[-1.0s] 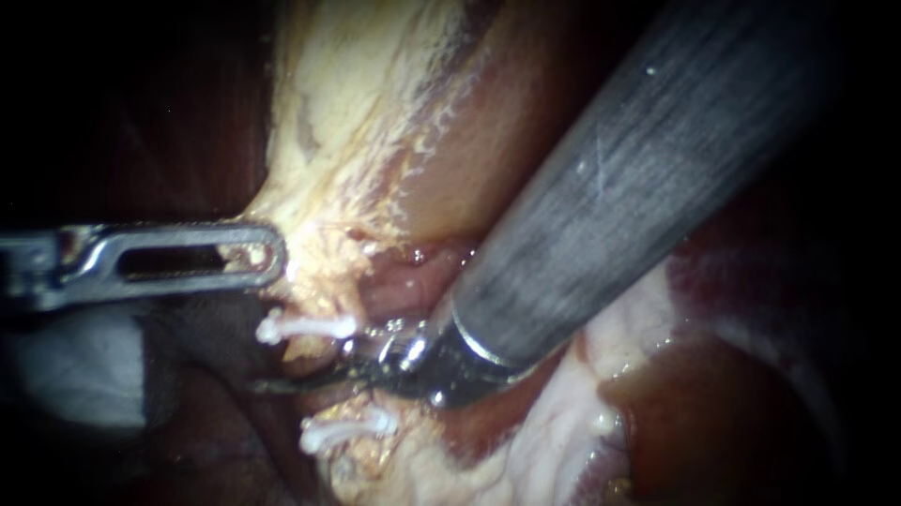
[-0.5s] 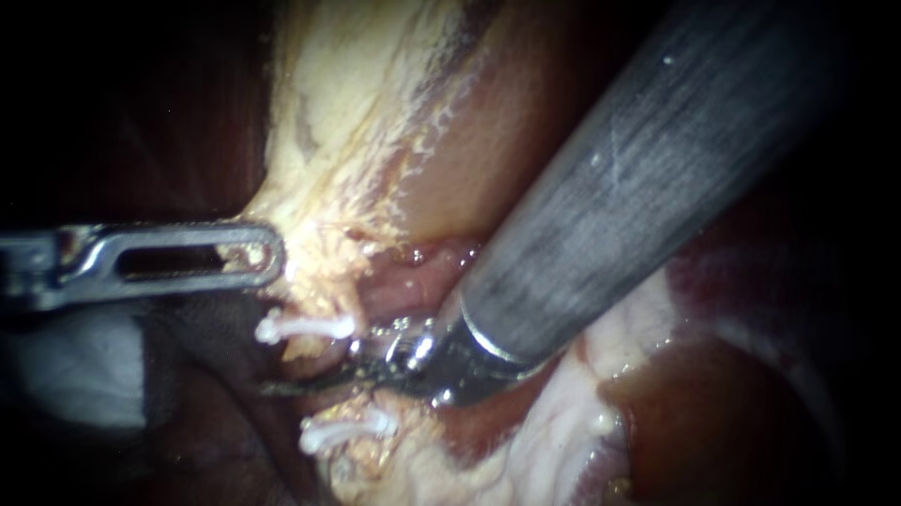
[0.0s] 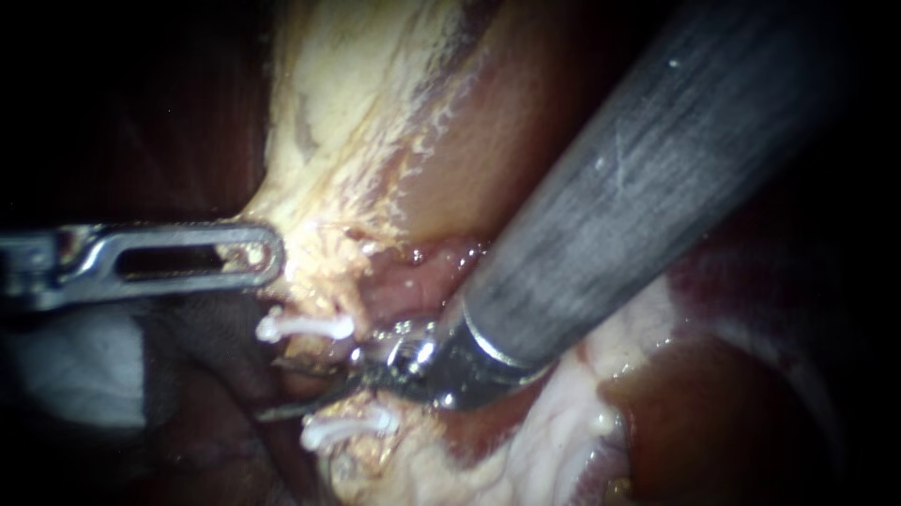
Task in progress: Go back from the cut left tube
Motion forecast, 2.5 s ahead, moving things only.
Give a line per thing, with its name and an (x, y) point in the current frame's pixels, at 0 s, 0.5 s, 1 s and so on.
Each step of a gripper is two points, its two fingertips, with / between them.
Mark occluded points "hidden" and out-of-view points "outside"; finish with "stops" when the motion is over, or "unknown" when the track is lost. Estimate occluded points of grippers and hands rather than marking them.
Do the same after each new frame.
pale yellow gallbladder: (359, 138) (359, 138) (359, 138) (363, 138) (383, 139) (403, 141)
white surgical clip: (304, 326) (301, 325) (301, 325) (313, 325) (346, 328) (372, 330)
white surgical clip: (348, 430) (348, 430) (348, 430) (352, 429) (365, 428) (373, 430)
left gripper: (283, 253)/(277, 259) (280, 250)/(275, 256) (279, 249)/(273, 256) (291, 252)/(285, 259) (332, 258)/(327, 265) (366, 260)/(360, 267)
right gripper: (275, 361)/(256, 416) (318, 420)/(332, 478) (461, 351)/(487, 438) (562, 280)/(585, 378) (570, 262)/(591, 361) (569, 260)/(591, 358)

